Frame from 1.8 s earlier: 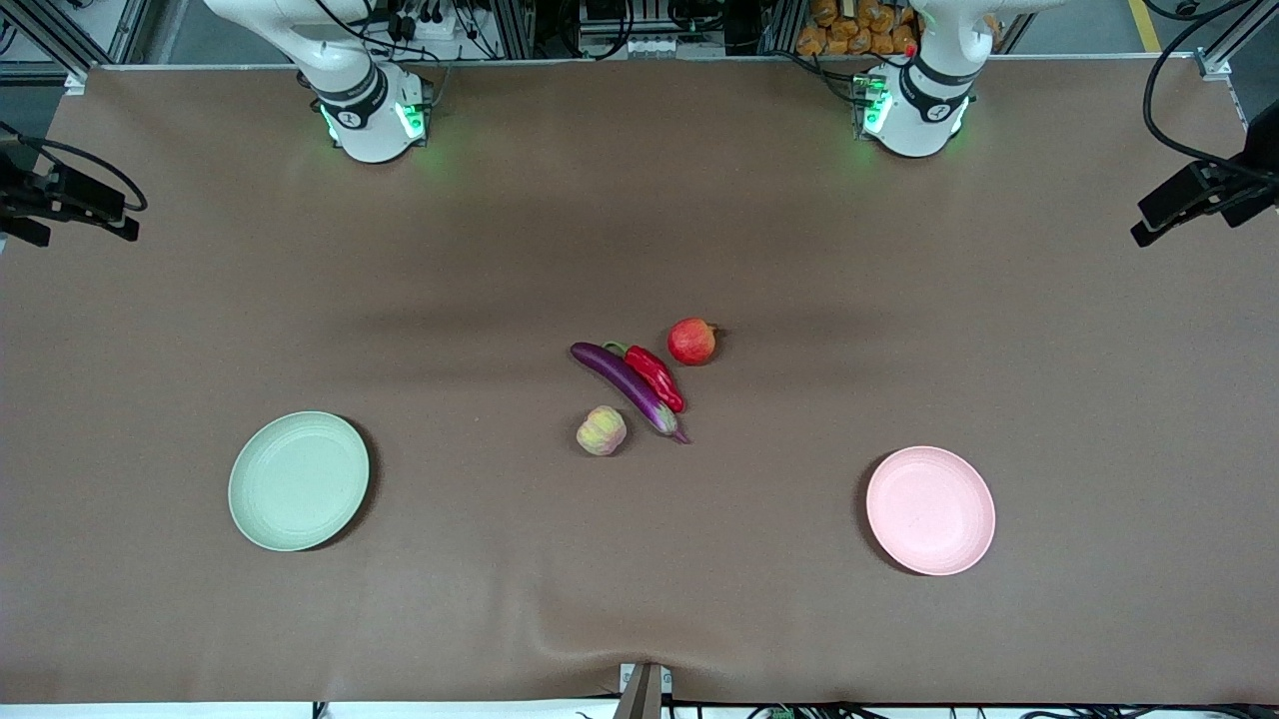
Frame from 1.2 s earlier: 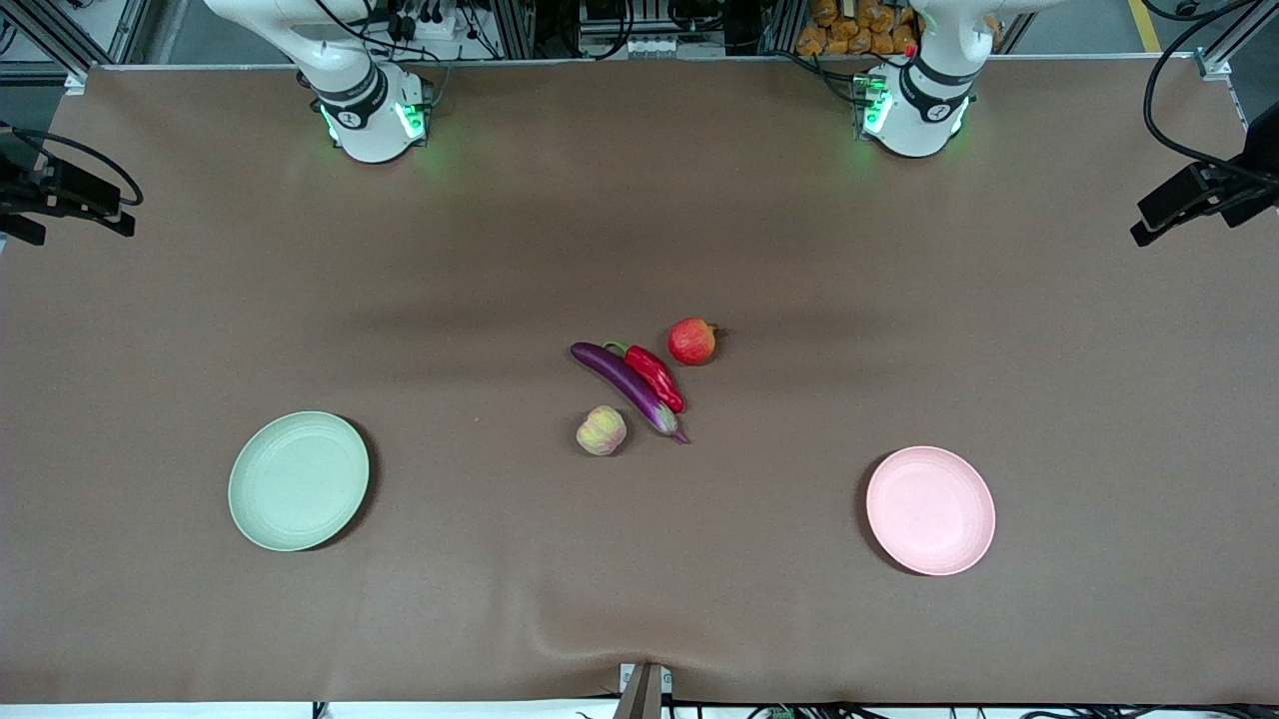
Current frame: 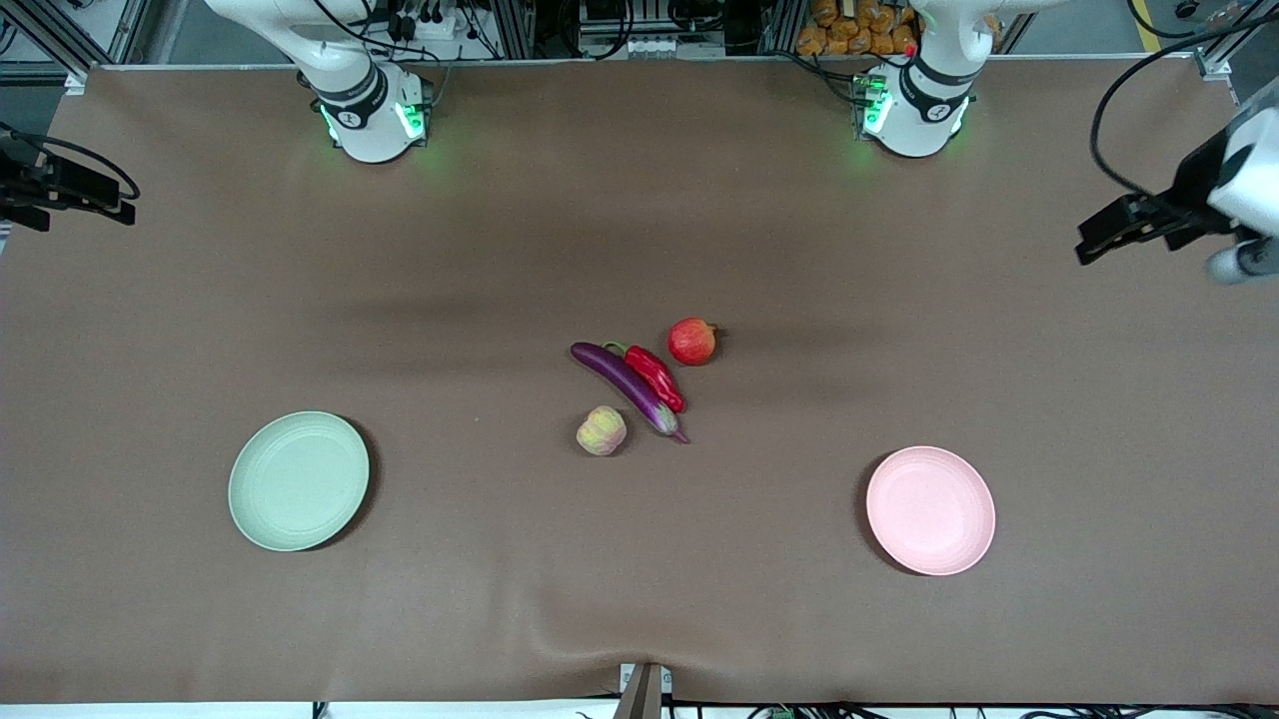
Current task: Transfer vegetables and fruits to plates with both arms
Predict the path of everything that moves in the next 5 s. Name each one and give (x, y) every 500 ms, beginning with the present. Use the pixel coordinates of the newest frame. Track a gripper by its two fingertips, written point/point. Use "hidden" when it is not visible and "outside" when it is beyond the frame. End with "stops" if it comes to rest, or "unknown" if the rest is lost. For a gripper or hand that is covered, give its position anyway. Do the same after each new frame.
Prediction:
red chili pepper: (652, 375) (652, 375) (652, 375) (652, 375) (652, 375) (652, 375) (652, 375) (655, 372) (682, 394) (806, 421) (922, 449)
robot's left gripper: (1085, 257)/(1165, 242) (925, 342)/(992, 323) (734, 383)/(783, 353) (688, 378)/(731, 347) (657, 395)/(701, 368) (665, 395)/(696, 375) (659, 388)/(688, 369) (661, 389)/(680, 377) (677, 416)/(690, 407) (813, 444)/(827, 434) (933, 474)/(947, 463)
robot's right gripper: (54, 224)/(132, 217) (65, 235)/(141, 229) (84, 248)/(158, 241) (164, 330)/(229, 319) (271, 389)/(332, 390) (358, 409)/(410, 432) (443, 419)/(486, 454) (456, 426)/(497, 465) (492, 424)/(530, 465) (555, 422)/(590, 460) (576, 417)/(611, 453)

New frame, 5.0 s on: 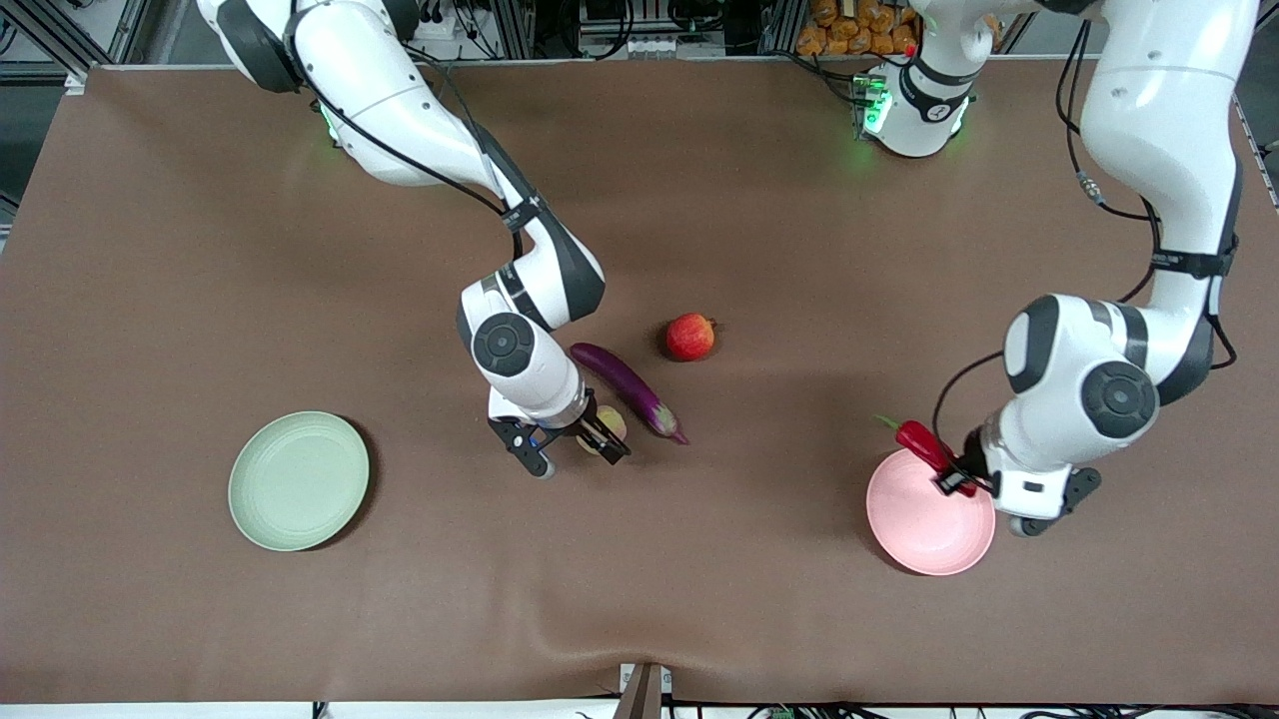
red chili pepper: (931, 451) (940, 469) (946, 481) stops
purple eggplant: (627, 387) (627, 387) (627, 387) (627, 387) (627, 387) (627, 387) (627, 387) (627, 387) (627, 387) (632, 398) (663, 423)
pale yellow-pink peach: (602, 429) (596, 435) (547, 451) (432, 466) (315, 458) (262, 462) (273, 465) stops
robot's left gripper: (940, 478)/(953, 467) (958, 508)/(969, 497) (925, 521)/(959, 487) (770, 477)/(803, 435) (734, 446)/(770, 408) (715, 411)/(752, 377) (681, 401)/(715, 367) (649, 418)/(681, 384) (644, 421)/(670, 395) (654, 423)/(667, 411) (686, 465)/(698, 452)
robot's right gripper: (576, 417)/(612, 453) (587, 413)/(621, 442) (567, 438)/(595, 464) (413, 450)/(448, 475) (287, 448)/(325, 464) (258, 459)/(295, 470) (248, 459)/(284, 467) (238, 457)/(288, 467) (241, 455)/(291, 464) (248, 438)/(298, 446) (313, 419)/(361, 436)

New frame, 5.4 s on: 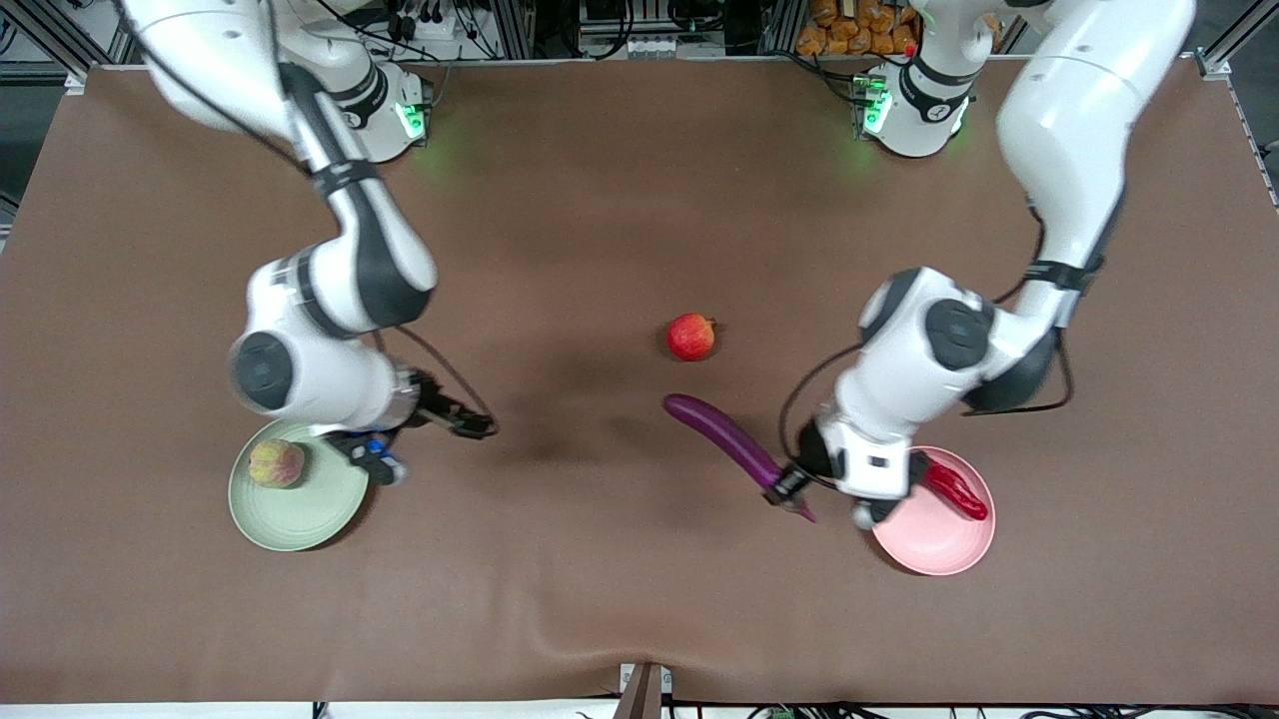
purple eggplant: (735, 447) (814, 460) (893, 473) (915, 486) (912, 506) stops
red pomegranate: (690, 336) (690, 336) (690, 336) (690, 336) (688, 337) (685, 340) (637, 360) (537, 394) (382, 421) (321, 447) (320, 475)
robot's left gripper: (768, 498)/(782, 484) (892, 529)/(906, 516) (959, 532)/(972, 522) (954, 533)/(964, 521) (982, 552)/(1011, 521) (1070, 459)/(1130, 438) (1116, 328)/(1195, 307) (1133, 319)/(1214, 298) (1149, 283)/(1238, 263) (1146, 250)/(1234, 230) (1111, 203)/(1196, 189)
robot's right gripper: (438, 392)/(484, 422) (561, 371)/(602, 407) (647, 328)/(686, 363) (655, 314)/(693, 349) (663, 328)/(699, 361) (672, 315)/(708, 346) (648, 342)/(679, 371) (517, 372)/(552, 406) (361, 404)/(398, 437) (301, 432)/(338, 457) (288, 461)/(331, 484)

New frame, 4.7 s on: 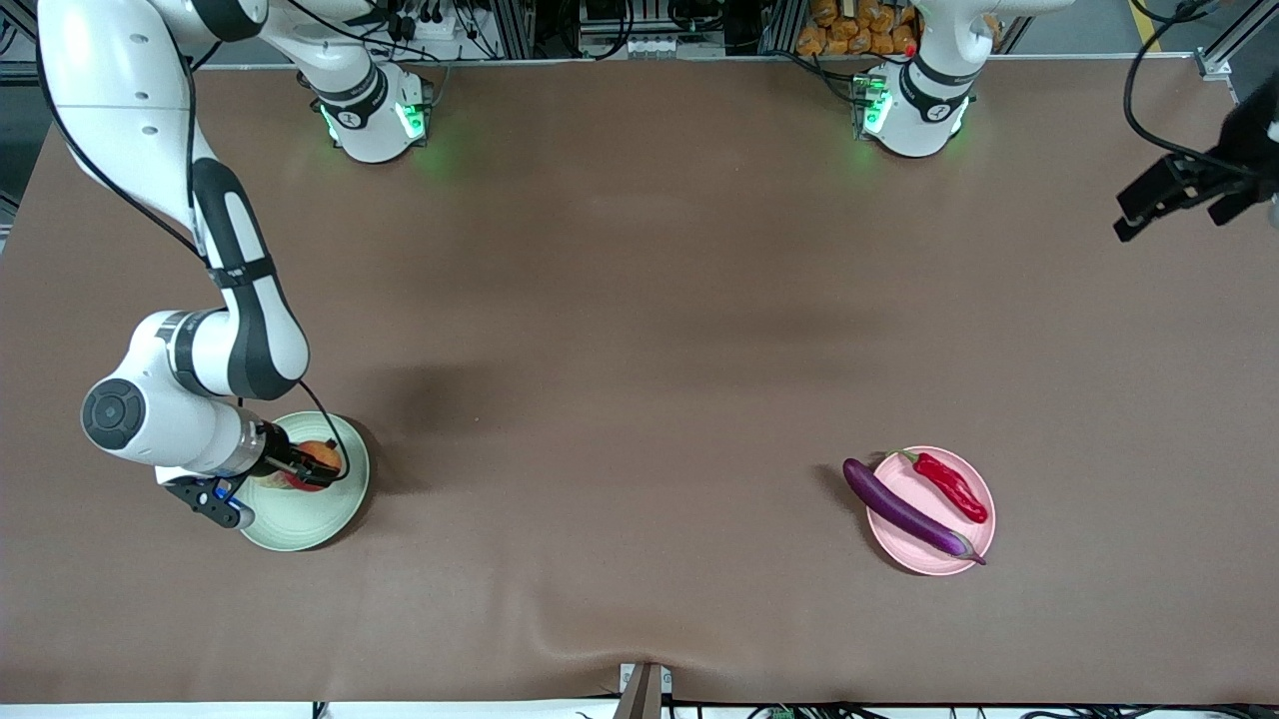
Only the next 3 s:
red pomegranate: (312, 465) (326, 484) (318, 511) stops
robot's left gripper: (1120, 235)/(1205, 219) (1103, 183)/(1188, 171) (1100, 184)/(1185, 171) (1094, 194)/(1176, 180) (1113, 196)/(1196, 179) stops
robot's right gripper: (294, 453)/(331, 474) (278, 458)/(326, 475) (185, 406)/(245, 407) (100, 304)/(172, 298) (65, 238)/(142, 238) (67, 238)/(144, 240) (63, 250)/(141, 251)

